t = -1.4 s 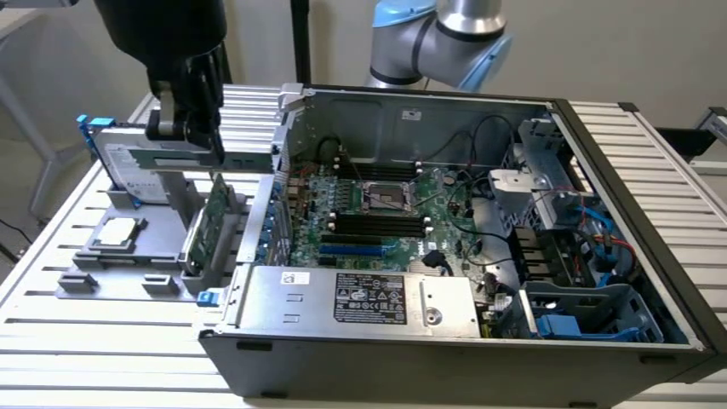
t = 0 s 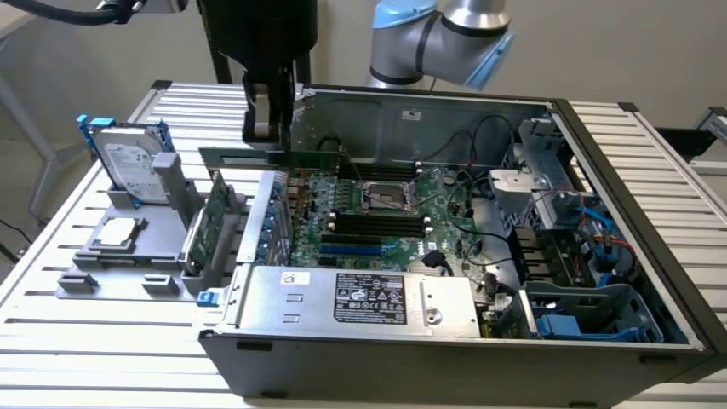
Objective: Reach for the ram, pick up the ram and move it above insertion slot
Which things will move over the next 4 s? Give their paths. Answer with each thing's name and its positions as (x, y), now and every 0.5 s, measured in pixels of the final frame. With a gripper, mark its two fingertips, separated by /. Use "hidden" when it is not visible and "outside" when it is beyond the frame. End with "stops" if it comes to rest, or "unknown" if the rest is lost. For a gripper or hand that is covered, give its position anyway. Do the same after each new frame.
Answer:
green RAM module: (270, 159) (292, 158) (314, 155) (331, 148) (342, 141) (352, 134) (362, 130) (371, 129) (378, 129)
gripper: (284, 159)/(283, 161) (307, 158)/(307, 161) (328, 155)/(328, 157) (343, 149)/(343, 151) (355, 142)/(355, 144) (365, 135)/(365, 137) (373, 130)/(373, 132) (382, 129)/(382, 131) (389, 130)/(390, 132)

